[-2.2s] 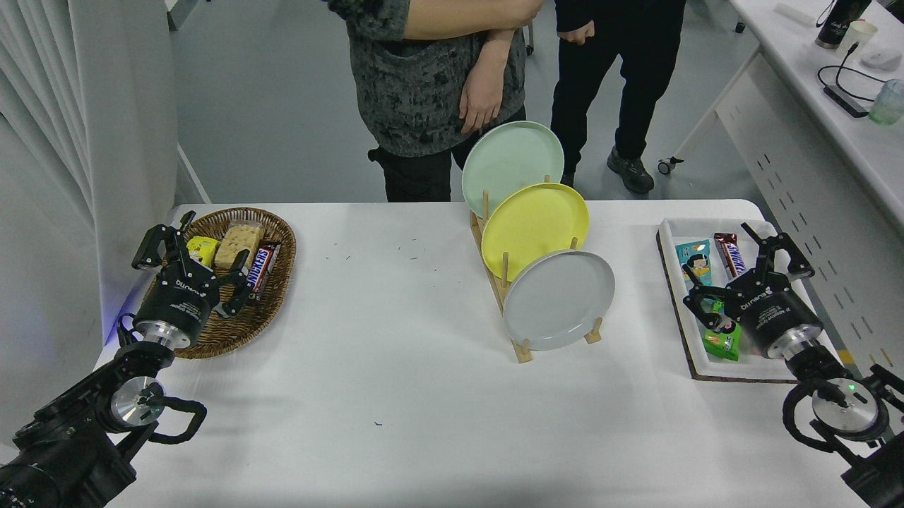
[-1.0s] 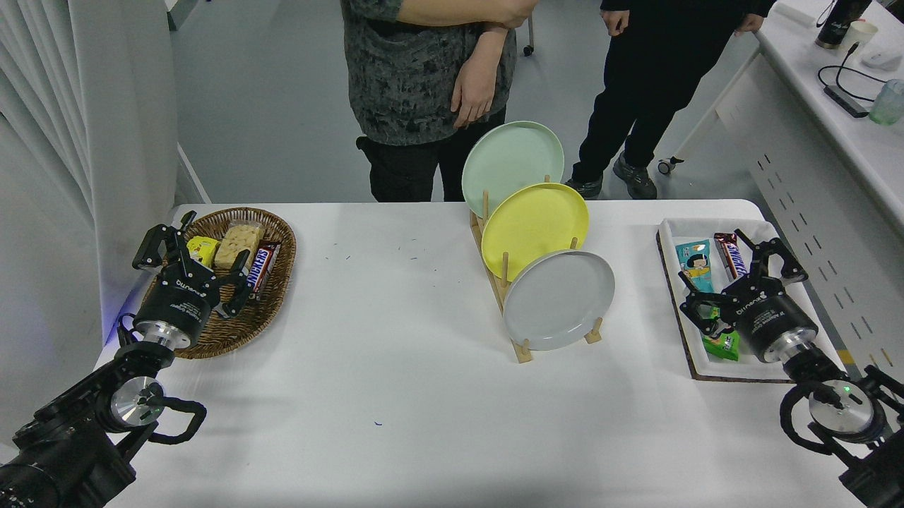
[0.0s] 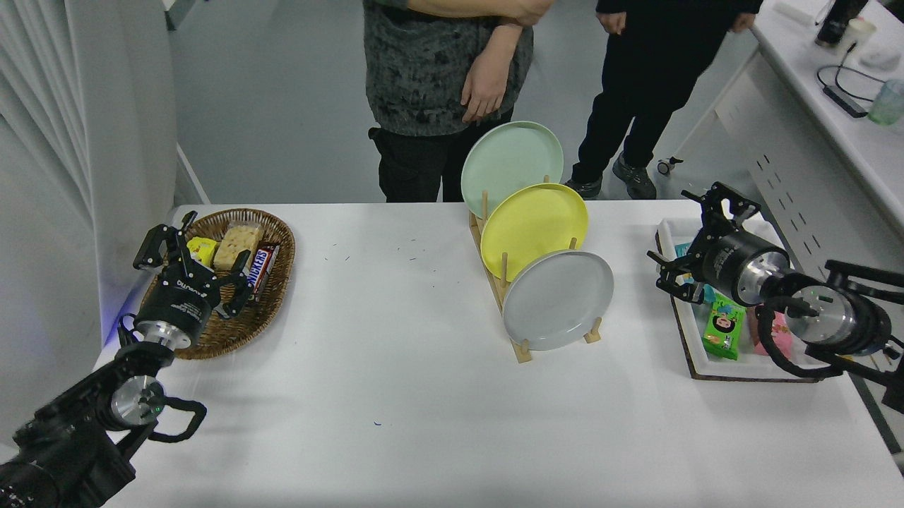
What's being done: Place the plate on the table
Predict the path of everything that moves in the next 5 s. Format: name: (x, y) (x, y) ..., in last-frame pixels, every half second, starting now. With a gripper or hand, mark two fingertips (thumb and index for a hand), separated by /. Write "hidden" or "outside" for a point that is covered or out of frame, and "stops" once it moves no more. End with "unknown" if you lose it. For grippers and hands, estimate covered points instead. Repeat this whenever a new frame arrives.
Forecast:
human hand (person in black) on the left: (623, 27)/(617, 35) (624, 27)/(619, 35) (627, 28)/(619, 36) (625, 29)/(618, 38) (626, 31)/(615, 42) (629, 34)/(614, 47) (624, 34)/(610, 48) (609, 33)/(598, 45) (588, 30)/(580, 39) stops
robot's right gripper: (690, 191)/(656, 245) (646, 202)/(623, 260) (595, 221)/(580, 279) (585, 221)/(572, 278) (580, 225)/(571, 273) (581, 220)/(573, 264) (574, 225)/(568, 262) (565, 233)/(561, 260) (563, 236)/(560, 258) (565, 238)/(562, 255) (567, 240)/(566, 248)

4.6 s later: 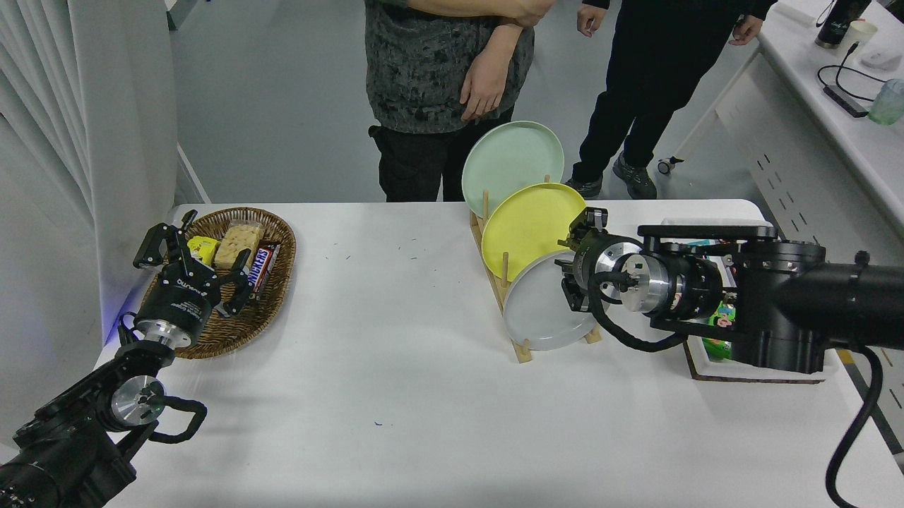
grey plate: (558, 299) (558, 299) (554, 298) (559, 288) (568, 271) (580, 250) (594, 206) (587, 231) (590, 275) (574, 316) (549, 352)
human hand (person in black) on the left: (596, 30)/(589, 37) (588, 25)/(581, 34) (582, 24)/(569, 31) (586, 24)/(570, 31) (617, 34)/(606, 42) stops
robot's right gripper: (565, 239)/(563, 254) (568, 240)/(567, 247) (569, 241)/(569, 244) (581, 231)/(581, 232) (592, 212)/(592, 212) (606, 186)/(606, 186) (626, 131)/(626, 131) (627, 169)/(627, 169) (646, 231)/(646, 231) (646, 281)/(646, 281) (612, 324)/(612, 324)

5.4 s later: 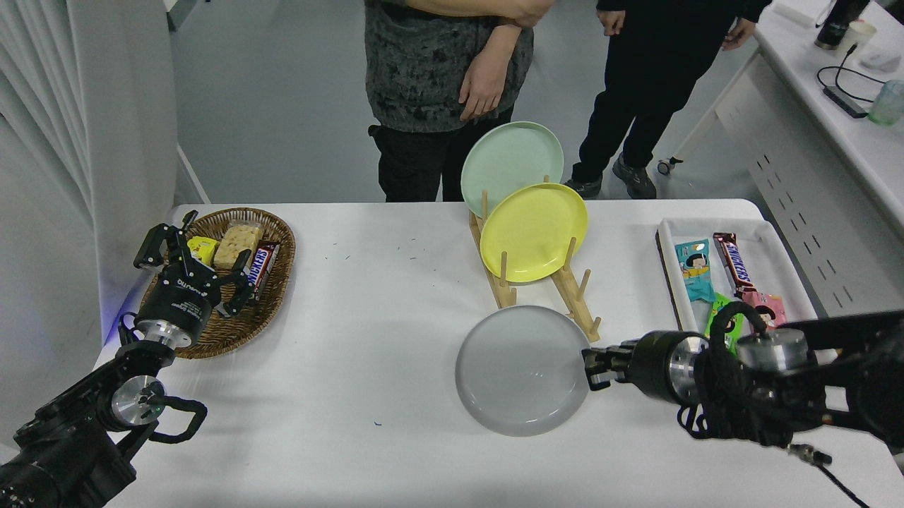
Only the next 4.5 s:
grey plate: (524, 370) (482, 393) (486, 415) (494, 433) (519, 441) stops
robot's right gripper: (590, 360)/(590, 360) (552, 394)/(552, 394) (534, 421)/(534, 421) (559, 450)/(559, 450) (615, 464)/(562, 456) (623, 380)/(570, 380) (657, 234)/(609, 277) (646, 126)/(629, 193) (685, 145)/(662, 203) (706, 188)/(665, 236)

